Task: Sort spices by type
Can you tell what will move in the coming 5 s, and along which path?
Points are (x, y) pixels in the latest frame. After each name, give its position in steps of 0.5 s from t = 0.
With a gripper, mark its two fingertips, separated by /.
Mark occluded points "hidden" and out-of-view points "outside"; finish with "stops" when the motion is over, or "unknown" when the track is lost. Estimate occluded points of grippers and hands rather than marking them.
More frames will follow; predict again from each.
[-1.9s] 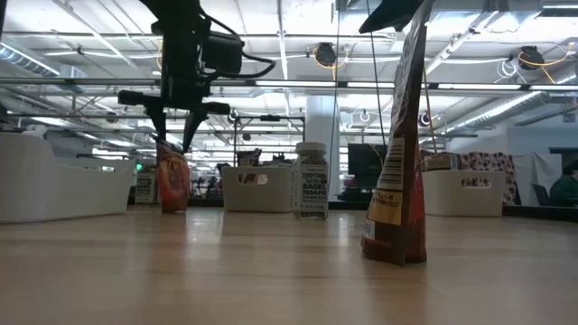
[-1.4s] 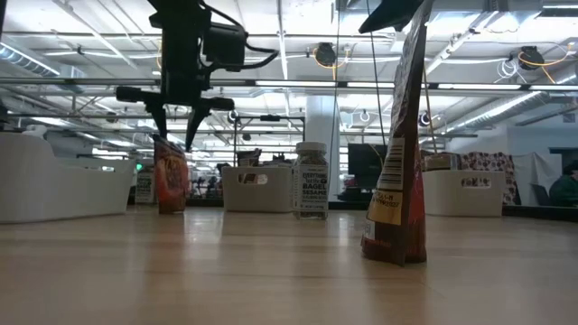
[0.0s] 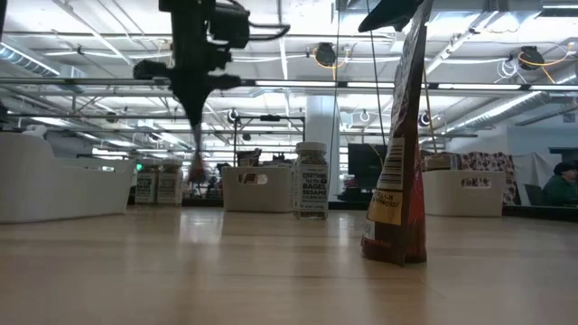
red spice pouch: (197, 157) (221, 138) (245, 120) (256, 118) (249, 143) (245, 159) (243, 167) (243, 175) stops
robot's left gripper: (193, 127)/(193, 126) (239, 94)/(239, 94) (247, 97)/(247, 97) (244, 98)/(244, 98) (238, 126)/(238, 126) (228, 139)/(228, 139) (229, 152)/(229, 152) (235, 151)/(234, 152) (236, 133)/(233, 136) (242, 59)/(242, 42) outside
robot's right gripper: (358, 29)/(358, 29) (358, 29)/(358, 29) (359, 29)/(359, 29) (359, 29)/(359, 29) (359, 30)/(359, 30) (361, 32)/(361, 32) (360, 32)/(360, 32) (360, 32)/(360, 32) (360, 32)/(360, 32) (363, 32)/(363, 32) outside

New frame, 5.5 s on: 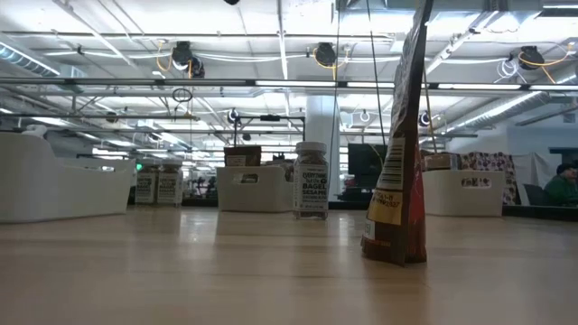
red spice pouch: (402, 152) (402, 152) (402, 152) (402, 152) (402, 152) (402, 152) (392, 152) (374, 152) (375, 151) (350, 104) (304, 41)
robot's left gripper: outside outside outside outside (382, 27)/outside (374, 56)/(416, 21) (385, 75)/(431, 40) (369, 109)/(417, 80) (374, 104)/(382, 100) (363, 68)/(363, 67) (311, 20)/(311, 19)

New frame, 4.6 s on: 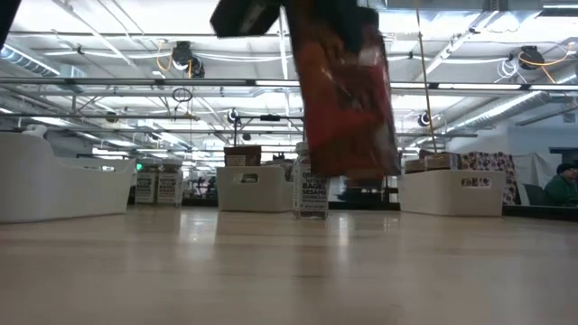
red spice pouch: (343, 92) (300, 48) (281, 86) (269, 113) (275, 126) (283, 144) (285, 162) (286, 173) (286, 176) stops
robot's left gripper: (354, 51)/(354, 51) (308, 17)/(309, 17) (288, 74)/(288, 74) (272, 102)/(272, 102) (280, 106)/(280, 106) (286, 136)/(286, 136) (289, 155)/(289, 155) (291, 158)/(293, 158) (292, 158)/(295, 157) (288, 155)/(302, 153) (296, 140)/(309, 137)
robot's right gripper: outside outside outside (397, 27)/(397, 27) (390, 41)/(390, 41) (397, 19)/(397, 19) (400, 23)/(400, 23) stops

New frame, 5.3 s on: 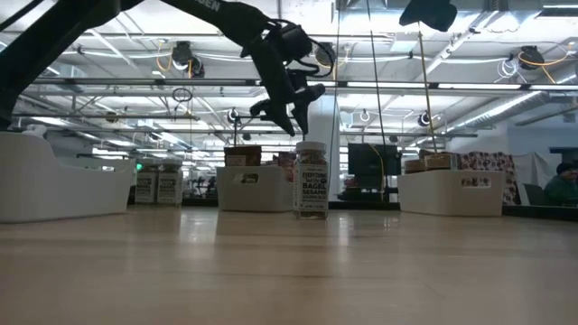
robot's left gripper: (295, 135)/(307, 133) (296, 105)/(307, 101) (309, 91)/(319, 86) (315, 87)/(324, 80) (307, 34)/(310, 23) (295, 26)/(292, 8) (297, 27)/(293, 9) (303, 20)/(302, 1) stops
robot's right gripper: (400, 23)/(400, 23) (396, 20)/(396, 20) (395, 19)/(395, 19) (397, 15)/(397, 15) (394, 5)/(394, 5) outside outside outside outside outside outside

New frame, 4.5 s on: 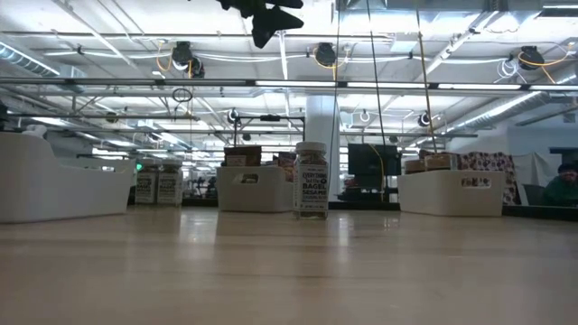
robot's left gripper: (302, 24)/(301, 5) (303, 22)/(302, 4) (303, 23)/(302, 4) (303, 22)/(302, 2) (306, 17)/outside (307, 11)/outside (300, 15)/outside (313, 16)/outside outside outside outside
robot's right gripper: outside outside outside outside outside outside outside outside outside (576, 5)/(576, 5) outside

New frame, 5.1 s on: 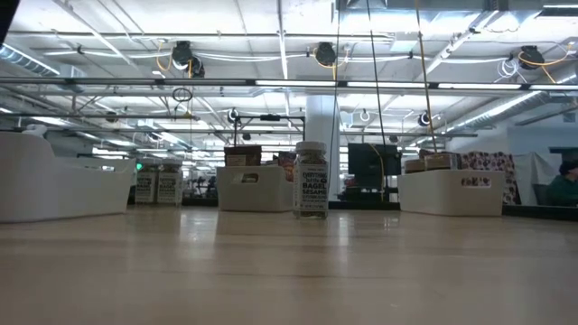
brown labeled spice pouch: hidden hidden hidden hidden (364, 16) (328, 51) (281, 103) (283, 128) (287, 143) (284, 150) (282, 163)
robot's left gripper: outside outside outside outside outside (313, 35)/(313, 35) (290, 88)/(290, 88) (289, 113)/(289, 113) (291, 127)/(291, 127) (291, 135)/(291, 135) (290, 157)/(290, 157)
robot's right gripper: outside outside outside outside (523, 3)/(523, 3) (468, 18)/(468, 18) (445, 42)/(445, 42) (452, 42)/(452, 43) (452, 47)/(452, 47) (441, 49)/(441, 49) (441, 49)/(441, 49)

